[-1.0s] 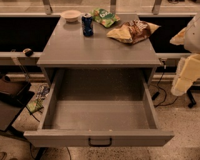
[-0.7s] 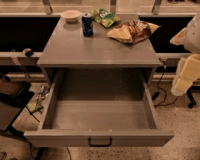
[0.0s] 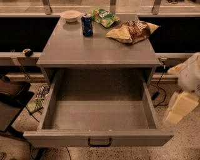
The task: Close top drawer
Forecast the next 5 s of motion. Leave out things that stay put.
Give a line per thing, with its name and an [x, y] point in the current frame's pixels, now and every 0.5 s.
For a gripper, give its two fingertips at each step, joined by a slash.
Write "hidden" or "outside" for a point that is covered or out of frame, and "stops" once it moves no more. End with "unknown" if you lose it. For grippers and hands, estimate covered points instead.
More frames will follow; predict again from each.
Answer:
grey drawer with black handle: [99, 106] [99, 106] [99, 106] [99, 106] [99, 105] [100, 103] [100, 99] [99, 96] [99, 92] [100, 87] [100, 82]
robot gripper with tan fingers: [168, 72]/[168, 124] [162, 111]/[162, 153] [159, 154]/[162, 159] outside outside [137, 146]/[134, 153] [135, 140]/[132, 148] [132, 133]/[130, 140] [130, 126]/[128, 132] [127, 119]/[125, 125] [123, 115]/[120, 121]

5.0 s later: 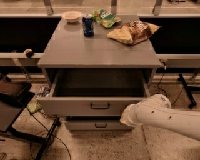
grey drawer with black handle: [100, 82] [100, 80] [100, 76] [100, 74] [100, 73] [100, 73] [100, 73] [100, 70] stops
robot gripper with tan fingers: [123, 115]/[120, 121] [122, 113]/[119, 118] [119, 108]/[117, 114] [117, 103]/[115, 108] [116, 102]/[113, 107] [115, 101]/[114, 109] [115, 99]/[114, 115] [116, 94]/[114, 120] [116, 95]/[114, 117] [118, 98]/[117, 109] [129, 93]/[127, 102]

